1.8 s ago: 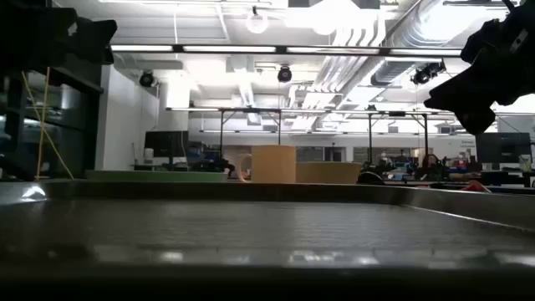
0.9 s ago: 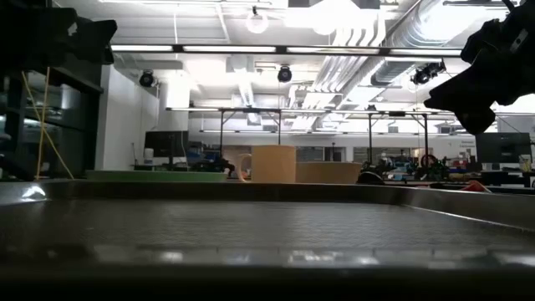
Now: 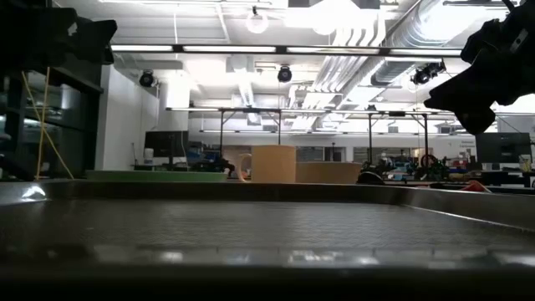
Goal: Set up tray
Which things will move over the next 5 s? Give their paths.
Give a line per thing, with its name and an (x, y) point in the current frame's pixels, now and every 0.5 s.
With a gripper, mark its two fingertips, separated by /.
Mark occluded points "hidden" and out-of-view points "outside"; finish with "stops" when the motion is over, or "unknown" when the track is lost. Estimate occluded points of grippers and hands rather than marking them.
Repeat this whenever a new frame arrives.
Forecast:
robot's left gripper: (113, 13)/(68, 1) (112, 13)/(68, 1) (112, 13)/(68, 1) (113, 13)/(68, 1) (113, 13)/(68, 1) outside outside outside outside outside outside
robot's right gripper: (429, 96)/(426, 102) (429, 96)/(426, 102) (429, 96)/(426, 102) (429, 94)/(426, 100) (423, 66)/(421, 73) stops

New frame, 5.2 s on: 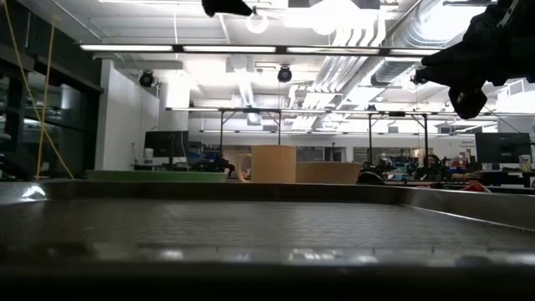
robot's left gripper: (252, 5)/outside (259, 39)/(261, 25) (268, 76)/(271, 67) (260, 90)/(269, 83) (259, 109)/(267, 103) (261, 129)/(269, 127) (257, 135)/(264, 131) (257, 138)/(263, 135) (260, 146)/(266, 143) (260, 150)/(266, 148) (261, 149)/(266, 148)

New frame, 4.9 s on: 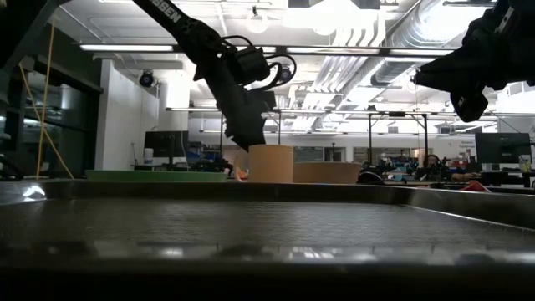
peach mug: (269, 169) (267, 169) (269, 168) (269, 157) (267, 145) (264, 129) (253, 103) (242, 76) (211, 46) (179, 23) (167, 22)
robot's left gripper: (260, 150)/(265, 149) (264, 148)/(265, 148) (269, 145)/(270, 145) (270, 145)/(270, 145) (268, 143)/(268, 143) (268, 103)/(269, 102) (255, 79)/(255, 78) (246, 59)/(246, 59) (228, 12)/(228, 11) (186, 7)/(186, 6) (176, 3)/(176, 1)

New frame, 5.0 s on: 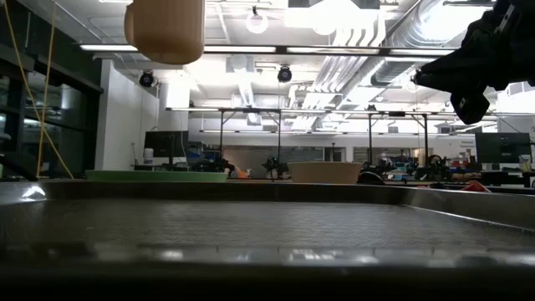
peach mug: (167, 22) (146, 18) (115, 9) (96, 16) (91, 39) (88, 64) (86, 88) (89, 113) (90, 136) (87, 150) (89, 157)
robot's left gripper: (176, 3)/(176, 1) (160, 0)/outside outside outside (110, 1)/outside (100, 42)/(101, 40) (94, 63)/(95, 61) (104, 89)/(105, 88) (100, 108)/(101, 107) (96, 116)/(97, 115) (99, 122)/(100, 122)

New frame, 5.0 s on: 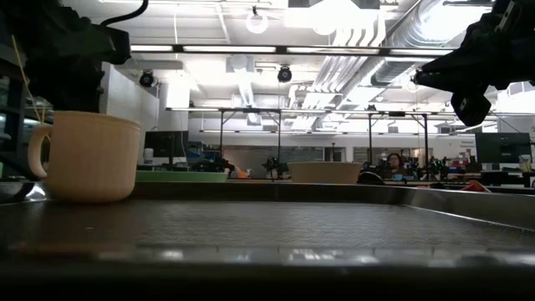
robot's left gripper: (99, 122)/(100, 122) (96, 124)/(98, 123) (92, 125)/(94, 125) (91, 126)/(95, 123) (92, 114)/(98, 106) (100, 89)/(106, 76) (112, 71)/(118, 55) (139, 25)/(143, 9) (134, 48)/(143, 40) (125, 76)/(136, 74) (122, 100)/(133, 99)

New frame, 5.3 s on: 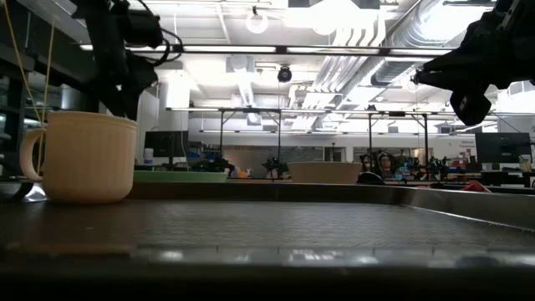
robot's left gripper: (124, 114)/(134, 114) (122, 121)/(132, 121) (123, 121)/(132, 121) (123, 134)/(132, 133) (117, 141)/(127, 142) (120, 152)/(129, 150) (115, 157)/(124, 156) (113, 165)/(122, 164) (113, 170)/(122, 169) stops

